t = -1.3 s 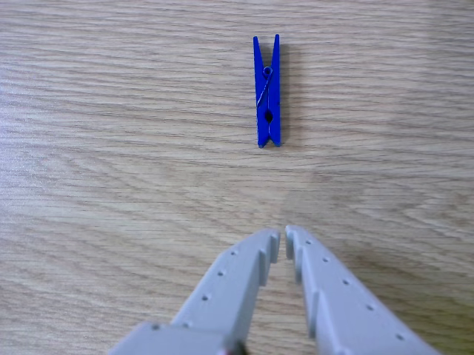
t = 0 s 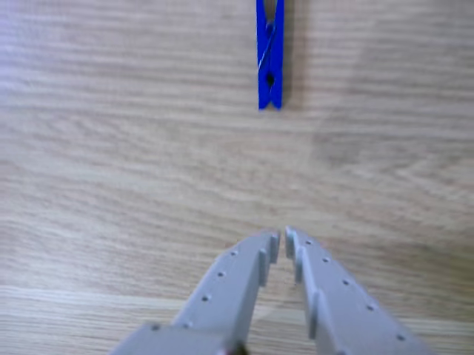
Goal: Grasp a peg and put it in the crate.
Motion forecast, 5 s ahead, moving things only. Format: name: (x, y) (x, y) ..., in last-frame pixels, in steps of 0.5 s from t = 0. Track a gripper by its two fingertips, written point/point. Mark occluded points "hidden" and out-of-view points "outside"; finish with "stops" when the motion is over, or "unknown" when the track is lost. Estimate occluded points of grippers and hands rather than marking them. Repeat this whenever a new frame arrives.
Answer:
blue clothes peg: (270, 50) (252, 123) (234, 196) (233, 238) (258, 235) (273, 233) (273, 233) (273, 233) (263, 308) (257, 354) (257, 354)
robot gripper: (276, 232)/(290, 229) (235, 230)/(290, 228) (194, 228)/(290, 228) (186, 227)/(291, 228) (229, 228)/(291, 228) (254, 228)/(292, 228) (254, 228)/(291, 228) (253, 228)/(290, 228) (206, 227)/(289, 227) (210, 228)/(289, 227) (275, 231)/(289, 227)

